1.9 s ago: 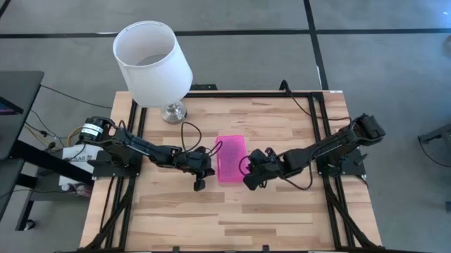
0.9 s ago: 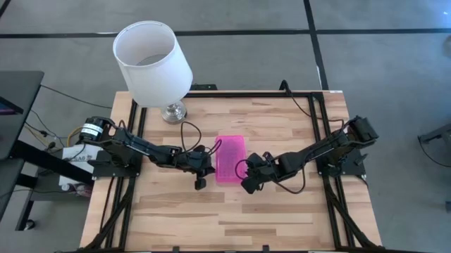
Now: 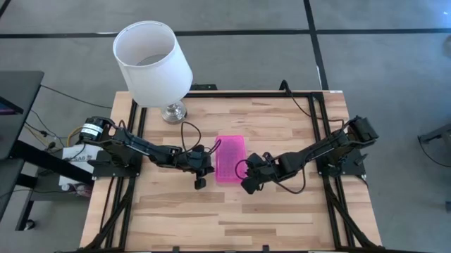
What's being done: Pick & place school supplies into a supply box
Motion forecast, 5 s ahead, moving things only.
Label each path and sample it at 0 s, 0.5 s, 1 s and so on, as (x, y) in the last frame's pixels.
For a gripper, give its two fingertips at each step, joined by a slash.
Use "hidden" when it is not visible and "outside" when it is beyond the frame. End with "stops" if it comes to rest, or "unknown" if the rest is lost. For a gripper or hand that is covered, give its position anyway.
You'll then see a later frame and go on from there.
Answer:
robot's left gripper: (215, 169)/(215, 171) (215, 170)/(215, 171) (218, 166)/(218, 167) (210, 126)/(211, 128) (190, 123)/(191, 125) (194, 119)/(195, 121) (188, 123)/(188, 125) (182, 130)/(182, 132) (174, 130)/(174, 131) (169, 133)/(169, 134) (170, 138)/(170, 139)
robot's right gripper: (246, 173)/(247, 171) (246, 174)/(248, 172) (247, 171)/(248, 169) (256, 147)/(257, 144) (282, 124)/(284, 122) (283, 118)/(285, 115) (293, 125)/(294, 122) (294, 135)/(294, 133) (289, 142)/(288, 139) (287, 140)/(287, 138) (287, 137)/(287, 135)

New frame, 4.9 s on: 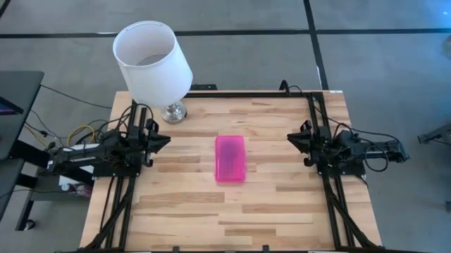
robot's left gripper: (170, 138)/(170, 140) (169, 139)/(169, 141) (174, 146)/(174, 148) (176, 152)/(176, 153) stops
robot's right gripper: (287, 138)/(287, 136) (287, 138)/(287, 135) (284, 142)/(284, 139) (282, 146)/(282, 144) (282, 142)/(282, 139) stops

